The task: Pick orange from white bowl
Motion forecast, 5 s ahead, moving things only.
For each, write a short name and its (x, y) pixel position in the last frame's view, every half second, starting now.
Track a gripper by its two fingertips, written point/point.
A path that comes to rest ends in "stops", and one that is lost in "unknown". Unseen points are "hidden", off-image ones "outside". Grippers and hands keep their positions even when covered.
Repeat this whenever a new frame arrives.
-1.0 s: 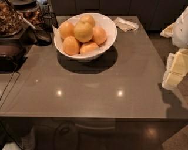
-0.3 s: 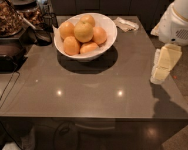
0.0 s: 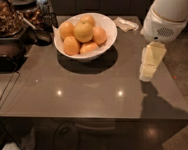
robot gripper with yellow fingers: (145, 79)/(142, 33) (143, 77)/(142, 31) (129, 67)/(131, 25) (112, 53)/(116, 18) (101, 48)/(108, 15) (90, 41)/(100, 11) (83, 36)/(98, 11) (80, 33)/(98, 14) (80, 31)/(96, 17) (77, 33)/(94, 20) (76, 35)/(92, 23)

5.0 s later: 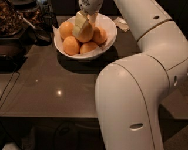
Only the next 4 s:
yellowish orange: (84, 32) (84, 32) (84, 32) (84, 31) (84, 30) (84, 29) (85, 28) (86, 27) (88, 29)
robot gripper with yellow fingers: (76, 35)/(92, 23) (76, 38)/(92, 27) (77, 38)/(92, 27) (78, 37)/(91, 27) (78, 37)/(91, 25) (78, 36)/(91, 24) (80, 36)/(92, 23) (79, 36)/(92, 22) (81, 40)/(95, 24)

